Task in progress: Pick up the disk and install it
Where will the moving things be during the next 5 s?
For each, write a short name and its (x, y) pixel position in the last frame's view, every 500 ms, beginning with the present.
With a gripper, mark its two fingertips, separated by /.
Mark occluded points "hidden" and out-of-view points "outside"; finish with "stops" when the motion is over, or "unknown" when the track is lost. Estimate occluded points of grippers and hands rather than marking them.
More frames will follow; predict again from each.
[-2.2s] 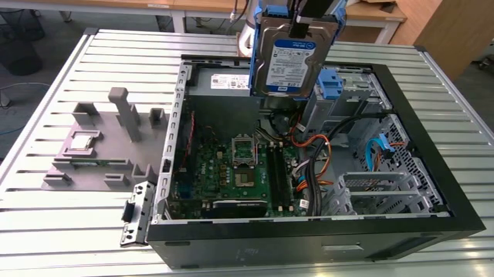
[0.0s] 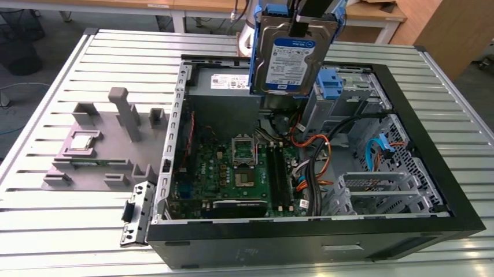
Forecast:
hard disk in blue caddy: (293, 52) (293, 54) (293, 55) (294, 58) (295, 60) (296, 62) (296, 64) (297, 66) stops
gripper: (291, 25)/(293, 36) (292, 26)/(294, 37) (292, 28)/(294, 39) (293, 30)/(295, 42) (294, 33)/(296, 45) (295, 36)/(297, 48) (296, 39)/(298, 52) stops

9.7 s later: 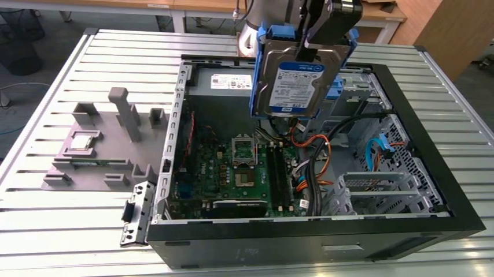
hard disk in blue caddy: (299, 74) (299, 75) (299, 76) (300, 77) (301, 79) (301, 80) (302, 81) (302, 82) stops
gripper: (298, 46)/(301, 59) (299, 47)/(301, 61) (299, 49)/(301, 62) (299, 50)/(302, 64) (300, 51)/(302, 65) (300, 52)/(303, 66) (301, 54)/(303, 68) (301, 55)/(304, 69) stops

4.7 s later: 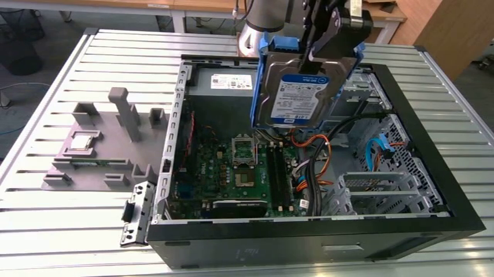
hard disk in blue caddy: (303, 85) (303, 85) (303, 86) (303, 87) (304, 88) (304, 90) (305, 91) (305, 93) (306, 97) (307, 101) (307, 104)
gripper: (302, 57)/(304, 71) (302, 58)/(305, 73) (302, 58)/(305, 73) (303, 59)/(305, 74) (303, 61)/(306, 76) (304, 63)/(306, 78) (304, 63)/(307, 79) (305, 65)/(307, 81) (305, 68)/(308, 84) (307, 74)/(310, 90) (308, 77)/(311, 93)

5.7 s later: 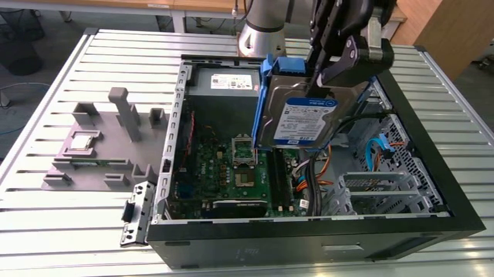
hard disk in blue caddy: (308, 105) (308, 106) (309, 107) (309, 110) (310, 115) (311, 120) (313, 127) (315, 133) (318, 138) (326, 140) (340, 140)
gripper: (308, 77)/(312, 94) (309, 78)/(312, 95) (309, 78)/(312, 95) (309, 81)/(313, 98) (311, 85)/(314, 103) (313, 92)/(317, 111) (315, 99)/(319, 119) (318, 106)/(321, 127) (319, 111)/(323, 132) (328, 112)/(332, 133) (345, 112)/(351, 133)

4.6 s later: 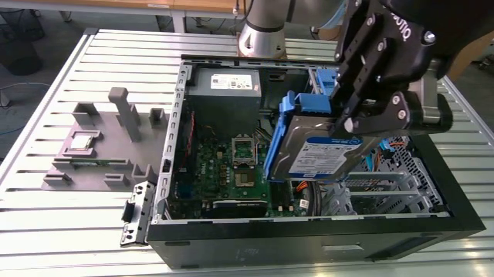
hard disk in blue caddy: (328, 140) (342, 141) (362, 141) (376, 141) (394, 141) (412, 142) (423, 142) (429, 144) (428, 147) (427, 148) (426, 150)
gripper: (331, 112)/(336, 133) (349, 112)/(354, 133) (368, 112)/(375, 133) (387, 113)/(394, 133) (407, 113)/(416, 133) (427, 113)/(437, 133) (442, 114)/(452, 134) (444, 115)/(455, 135) (443, 118)/(454, 138) (440, 121)/(451, 141) (439, 122)/(450, 142)

